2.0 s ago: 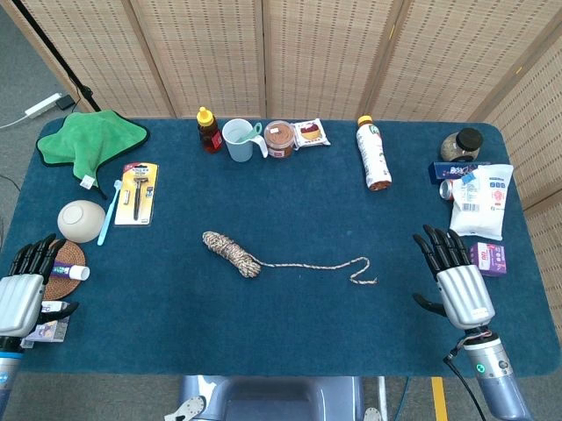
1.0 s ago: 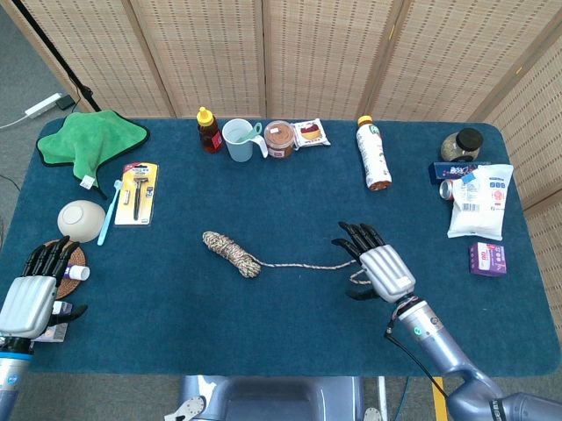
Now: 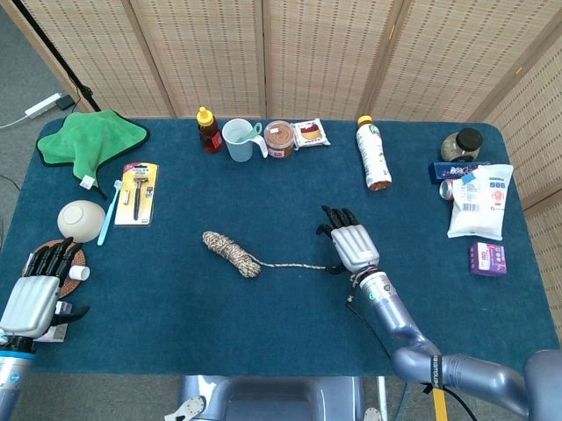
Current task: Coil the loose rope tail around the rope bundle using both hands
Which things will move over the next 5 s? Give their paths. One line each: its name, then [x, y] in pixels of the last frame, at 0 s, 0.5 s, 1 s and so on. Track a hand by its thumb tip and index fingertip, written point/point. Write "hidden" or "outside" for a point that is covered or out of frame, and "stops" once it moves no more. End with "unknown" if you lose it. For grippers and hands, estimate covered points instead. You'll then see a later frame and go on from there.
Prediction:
left hand: [90, 307]/[83, 243] [91, 308]/[85, 245] [93, 309]/[87, 245] [94, 310]/[89, 246] [94, 310]/[90, 246] [95, 310]/[90, 246] [98, 307]/[96, 244] [128, 290]/[144, 234] [186, 262]/[210, 226] [224, 252]/[246, 228] [229, 253]/[245, 238]
right hand: [325, 268]/[317, 233] [338, 266]/[334, 242] [342, 266]/[341, 251] [344, 262]/[343, 255] [343, 262]/[342, 256] [343, 262]/[342, 256] [345, 263]/[344, 257] [350, 264]/[349, 258] [354, 264]/[353, 258] stops

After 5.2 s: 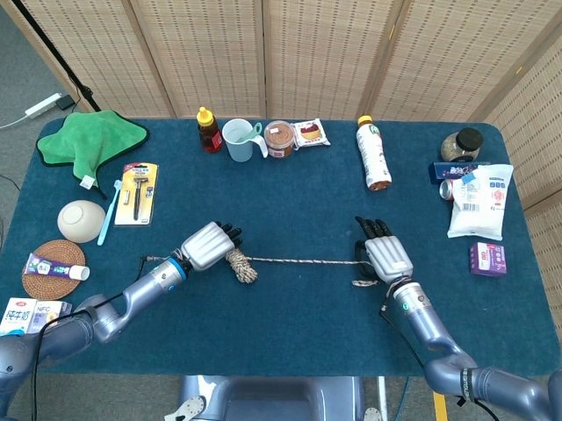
speckled rope bundle with tail: [242, 261] [244, 252] [248, 241] [265, 237] [285, 241] [296, 246] [298, 251] [298, 256] stops
left hand: [227, 253]/[241, 243] [222, 247]/[236, 234] [221, 237]/[235, 221] [240, 231]/[252, 216] [263, 234]/[274, 220] [278, 240]/[289, 226] [285, 247]/[295, 233] [287, 252]/[297, 238] [286, 258]/[297, 244] [282, 261]/[294, 248] [279, 259]/[293, 245]
right hand: [358, 264]/[357, 259] [352, 267]/[351, 261] [343, 275]/[342, 270] [327, 289]/[325, 284] [310, 287]/[308, 282] [298, 270]/[296, 264] [292, 248]/[291, 242] [287, 231]/[287, 224] [294, 206]/[295, 200] [322, 190]/[322, 184] [337, 201]/[337, 195]

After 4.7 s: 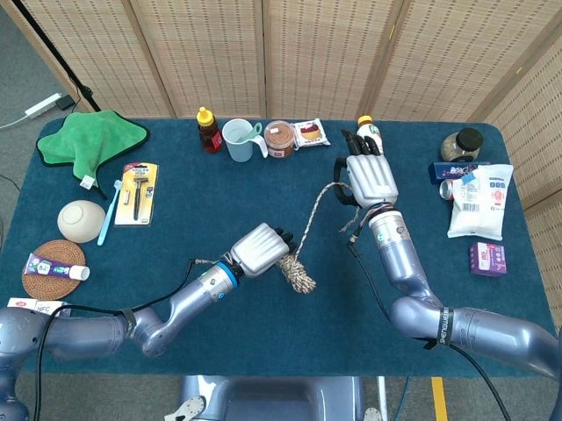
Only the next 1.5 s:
speckled rope bundle with tail: [297, 263] [301, 255] [302, 240] [303, 233]
left hand: [280, 261]/[292, 249] [278, 257]/[293, 242] [278, 241]/[291, 225] [279, 234]/[290, 216]
right hand: [336, 186]/[336, 180] [338, 210]/[338, 204] [336, 239]/[335, 233] [335, 254]/[334, 248]

